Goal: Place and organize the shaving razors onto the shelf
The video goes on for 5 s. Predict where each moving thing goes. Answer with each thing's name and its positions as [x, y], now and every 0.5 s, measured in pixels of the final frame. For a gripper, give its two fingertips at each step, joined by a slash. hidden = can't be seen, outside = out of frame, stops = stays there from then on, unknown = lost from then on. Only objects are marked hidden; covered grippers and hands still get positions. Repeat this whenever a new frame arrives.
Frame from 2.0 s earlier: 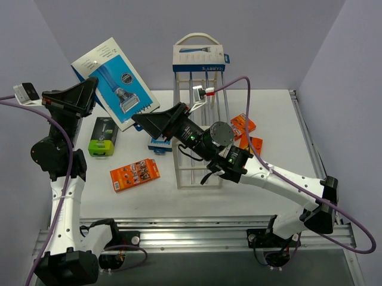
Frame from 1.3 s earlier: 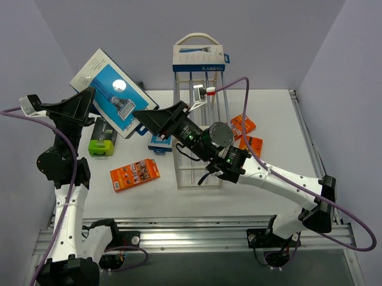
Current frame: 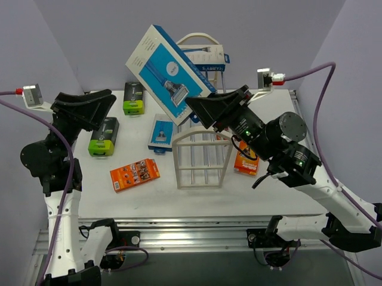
blue Harry's razor box: [171, 74] [175, 75] [178, 75] [178, 79] [172, 87] [168, 91] [162, 88] [159, 82] [162, 79] [165, 76] [167, 75]
robot's left gripper: [109, 89]/[113, 93] [115, 89]/[119, 94] [115, 77]/[122, 84] [122, 79]/[123, 86] [131, 83]/[131, 90] [146, 88]/[147, 92] [144, 88]/[145, 90] [136, 82]/[136, 82] [141, 78]/[139, 76] [147, 79]/[146, 77] [151, 81]/[150, 79]
robot's right gripper: [186, 97]/[191, 95] [201, 70]/[204, 69] [208, 77]/[204, 75] [207, 86]/[205, 83] [200, 90]/[198, 88] [191, 97]/[189, 94] [196, 91]/[195, 88] [213, 81]/[213, 79] [199, 92]/[200, 91] [195, 92]/[196, 91] [196, 89]/[197, 89]

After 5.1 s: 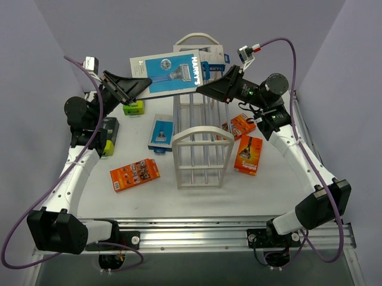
blue Harry's razor box: [168, 74] [170, 80] [172, 86] [185, 84] [200, 80] [205, 81] [204, 77] [203, 75] [203, 77] [202, 79] [206, 80]
robot's left gripper: [151, 81]/[150, 79] [150, 83]/[149, 78] [132, 85]/[133, 77] [126, 93]/[128, 85] [124, 106]/[130, 99] [125, 112]/[132, 104] [126, 113]/[133, 105] stops
robot's right gripper: [196, 89]/[197, 89] [196, 90]/[197, 91] [201, 86]/[201, 87] [213, 82]/[214, 85] [227, 86]/[228, 90] [229, 87]/[231, 91] [228, 83]/[229, 87] [226, 81]/[226, 85] [224, 83]/[225, 88] [224, 85]/[225, 92] [227, 80]/[231, 91]

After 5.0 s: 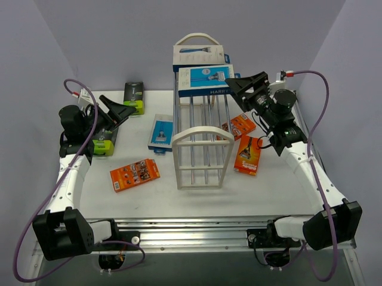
blue Harry's razor box: [207, 80] [207, 80] [207, 80] [206, 80] [202, 80] [202, 79] [200, 78] stops
robot's left gripper: [127, 115]/[135, 108] [127, 116]/[135, 108] [128, 116]/[135, 109] [128, 118]/[136, 110] [128, 118]/[136, 110] [129, 119]/[136, 110] [129, 120]/[137, 112] [130, 121]/[137, 113] [130, 122]/[138, 114] [130, 123]/[138, 115] [130, 125]/[138, 117]
robot's right gripper: [227, 80]/[231, 91] [223, 83]/[231, 94] [223, 85]/[233, 94] [216, 86]/[227, 94] [210, 87]/[223, 94] [209, 86]/[223, 93] [207, 86]/[221, 91] [204, 85]/[221, 90] [203, 85]/[221, 90] [204, 86]/[223, 90] [210, 86]/[228, 90]

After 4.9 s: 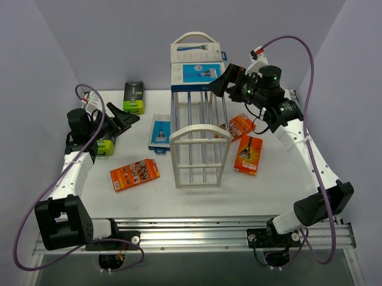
robot's left gripper: [130, 124]/[138, 117] [129, 129]/[138, 121] [126, 133]/[138, 126] [133, 142]/[144, 134] [137, 149]/[149, 140] [143, 146]/[156, 138] [145, 149]/[156, 142] [149, 144]/[151, 143] [145, 147]/[145, 147] [137, 137]/[141, 135] [152, 151]/[160, 146]
robot's right gripper: [209, 85]/[227, 90] [223, 96]/[242, 101] [242, 111]/[259, 117] [250, 128]/[259, 132] [249, 131]/[258, 135] [249, 132]/[257, 135] [250, 131]/[259, 134] [251, 131]/[259, 134] [251, 132]/[259, 135] [251, 136]/[261, 139] [251, 142]/[262, 146]

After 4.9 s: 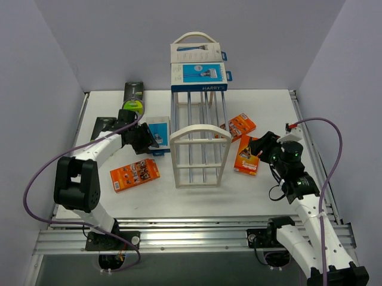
blue Harry's razor box: [158, 135] [158, 135] [158, 135] [158, 135] [158, 135] [158, 135] [158, 135] [158, 134] [157, 132] [147, 127] [134, 124]
robot's left gripper: [150, 150]/[158, 146] [160, 160]/[166, 154] [158, 157]/[162, 150] [157, 155]/[161, 150] [157, 161]/[161, 155] [156, 158]/[161, 153] [155, 156]/[159, 151] [153, 154]/[156, 151] [150, 149]/[151, 149] [138, 139]/[138, 139] [135, 126]/[135, 126]

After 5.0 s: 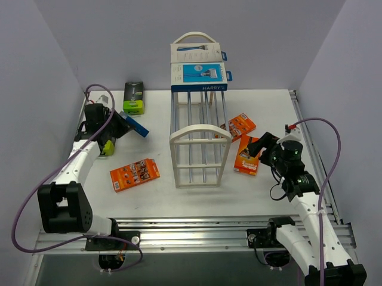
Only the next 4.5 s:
blue Harry's razor box: [134, 124] [131, 120] [128, 117] [124, 113] [123, 103] [119, 92] [122, 84] [126, 79] [129, 82] [131, 82]
robot's left gripper: [134, 126]/[134, 126] [126, 125]/[126, 125] [123, 123]/[123, 123] [120, 113]/[120, 113] [117, 102]/[117, 102] [114, 92]/[114, 92] [119, 89]/[119, 89] [123, 92]/[123, 92] [127, 98]/[127, 98] [131, 107]/[131, 107]
robot's right gripper: [249, 145]/[263, 151] [251, 142]/[264, 149] [253, 130]/[265, 136] [251, 112]/[261, 117] [245, 95]/[247, 97] [194, 100]/[195, 100] [164, 104]/[165, 105] [149, 102]/[149, 107] [146, 96]/[143, 104] [143, 96]/[140, 105]

